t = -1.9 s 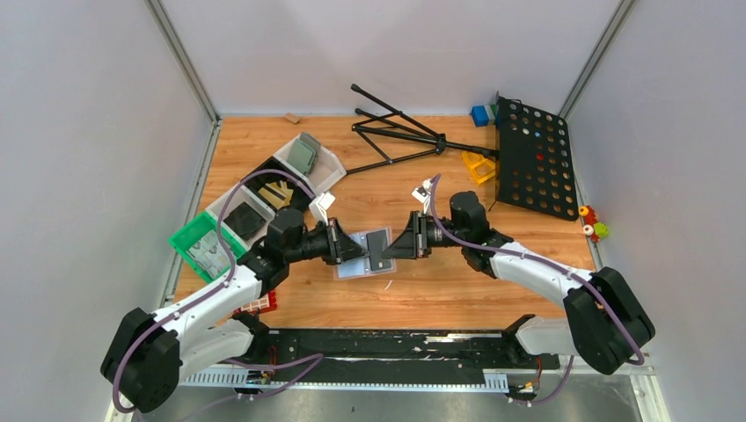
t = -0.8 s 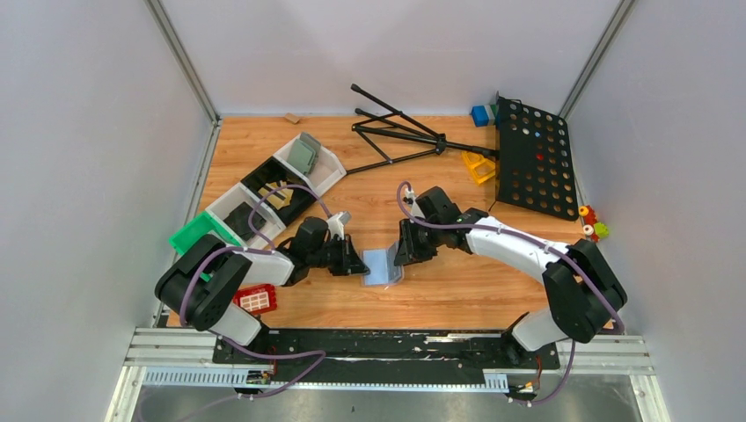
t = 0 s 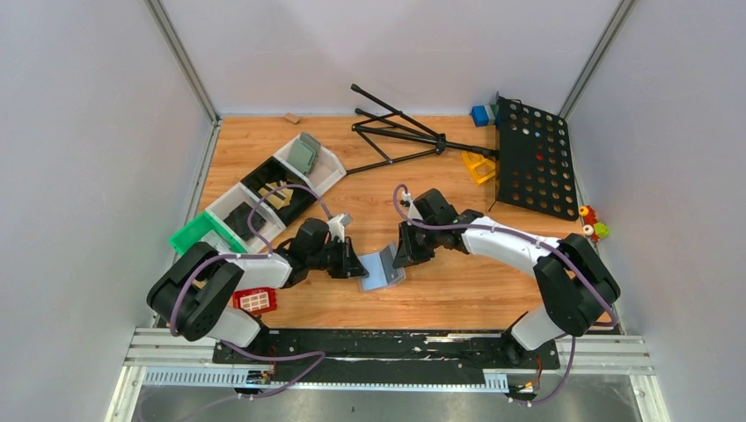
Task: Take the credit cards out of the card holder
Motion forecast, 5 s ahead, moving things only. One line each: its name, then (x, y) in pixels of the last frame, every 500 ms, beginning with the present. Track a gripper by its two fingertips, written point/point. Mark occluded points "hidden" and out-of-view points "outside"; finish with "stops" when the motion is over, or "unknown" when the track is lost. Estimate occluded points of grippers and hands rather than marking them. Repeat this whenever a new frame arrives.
card holder with clear sleeves: (381, 268) (381, 267) (376, 258) (373, 255) (376, 255) (378, 254) stops
black credit card with chip: (390, 263) (390, 262) (386, 255) (384, 252) (387, 252) stops
robot's left gripper: (368, 274)/(369, 274) (372, 266)/(374, 266) (376, 258)/(379, 257) (376, 258)/(376, 258) (377, 259)/(377, 259) (371, 259)/(371, 259) (377, 257)/(378, 257) (381, 256)/(381, 256) (378, 257)/(378, 257) (373, 256)/(373, 256) (379, 259)/(380, 259)

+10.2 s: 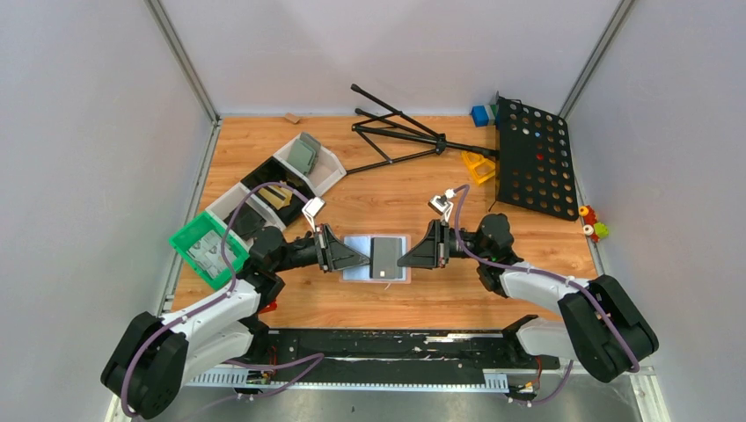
card holder with clear sleeves: (375, 259) (380, 260) (380, 260) (379, 259) (389, 251) (393, 242) (394, 238) (396, 233) (398, 223) (407, 224) (416, 231)
black credit card with chip: (387, 258) (389, 259) (387, 259) (378, 256) (351, 239) (291, 222) (251, 220) stops
dark grey credit card: hidden hidden hidden (393, 258) (400, 251) (403, 241) (403, 237) (405, 233) (409, 223) (416, 224) (422, 231)
robot's left gripper: (369, 260)/(369, 260) (368, 264)/(369, 264) (375, 265)/(376, 264) (369, 258)/(369, 258) (343, 244)/(343, 244) (294, 210)/(294, 210) (255, 207)/(255, 207) (244, 214)/(244, 214) (232, 218)/(247, 199) (238, 216)/(253, 197) (253, 215)/(269, 199)
robot's right gripper: (398, 262)/(398, 262) (399, 263)/(399, 263) (399, 264)/(398, 264) (402, 261)/(402, 261) (411, 255)/(411, 255) (411, 244)/(412, 245) (412, 241)/(412, 242) (409, 241)/(410, 241) (417, 226)/(418, 226) (428, 231)/(428, 231) (432, 235)/(433, 235)

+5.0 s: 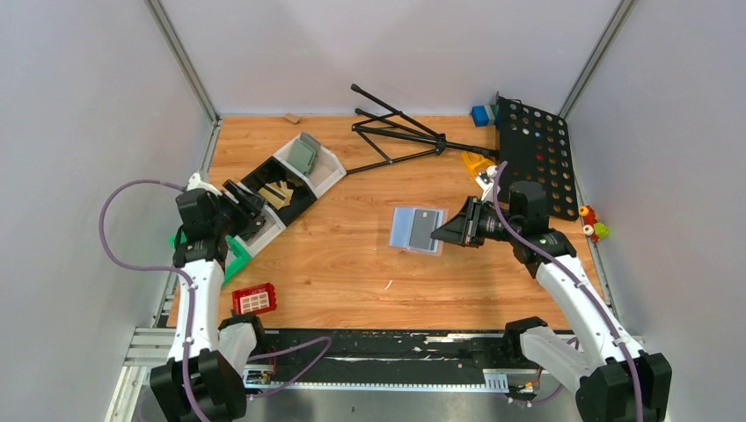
card holder with clear sleeves: (417, 230) (394, 244) (373, 256) (364, 252) (358, 255) (358, 266) (353, 273) stops
dark grey credit card: (423, 230) (401, 244) (382, 255) (373, 252) (369, 254) (368, 265) (364, 272) (362, 273) stops
robot's left gripper: (251, 215)/(266, 199) (320, 246)/(336, 241) (334, 252)/(344, 251) (340, 259)/(342, 257) (340, 261)/(340, 261) (343, 273)/(343, 273) (340, 279)/(340, 279) stops
robot's right gripper: (432, 235)/(433, 235) (417, 248)/(417, 249) (391, 257)/(391, 257) (384, 254)/(384, 254) (377, 257)/(378, 257) (376, 268)/(377, 268) (366, 269)/(371, 269) (367, 271)/(369, 270) (362, 271)/(365, 270) (363, 271)/(364, 271) (355, 273)/(356, 273)

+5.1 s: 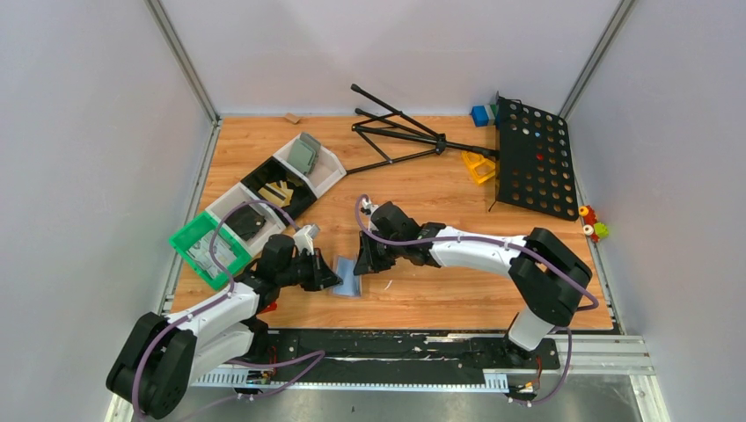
dark grey credit card: (358, 276) (357, 276) (357, 276) (356, 277) (355, 277) (353, 277) (351, 278) (348, 279) (346, 280) stops
robot's right gripper: (355, 273)/(356, 273) (354, 274)/(357, 273) (357, 276)/(362, 275) (356, 279)/(359, 278) (355, 278)/(355, 278) (354, 277)/(355, 277) (350, 278)/(352, 279) (353, 279)/(354, 279) (358, 279)/(358, 279) (361, 280)/(361, 280) (372, 280)/(374, 280)

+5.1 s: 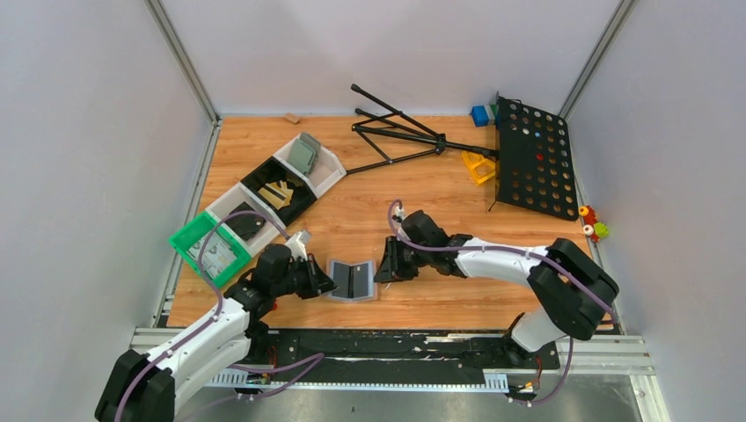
card holder with clear sleeves: (352, 281) (364, 266) (372, 256) (374, 251) (372, 251) (368, 253) (368, 253) (366, 251) (363, 247) (349, 251) (336, 260)
dark grey credit card: (342, 280) (352, 266) (359, 255) (360, 250) (361, 251) (364, 253) (363, 253) (366, 251) (382, 247) (381, 229) (368, 213)
robot's left gripper: (338, 286)/(338, 286) (348, 276)/(348, 276) (357, 261)/(357, 261) (357, 258)/(357, 258) (357, 257)/(356, 256) (355, 257)/(355, 257) (355, 257)/(355, 257) (353, 256)/(353, 256) (351, 252)/(351, 252) (343, 252)/(343, 252) (323, 272)/(323, 272)
robot's right gripper: (375, 279)/(379, 279) (377, 264)/(385, 263) (373, 266)/(377, 266) (370, 259)/(370, 259) (369, 260)/(369, 260) (374, 261)/(374, 261) (373, 260)/(373, 260) (375, 259)/(375, 259) (386, 255)/(386, 255) (395, 243)/(395, 243) (347, 205)/(347, 205)

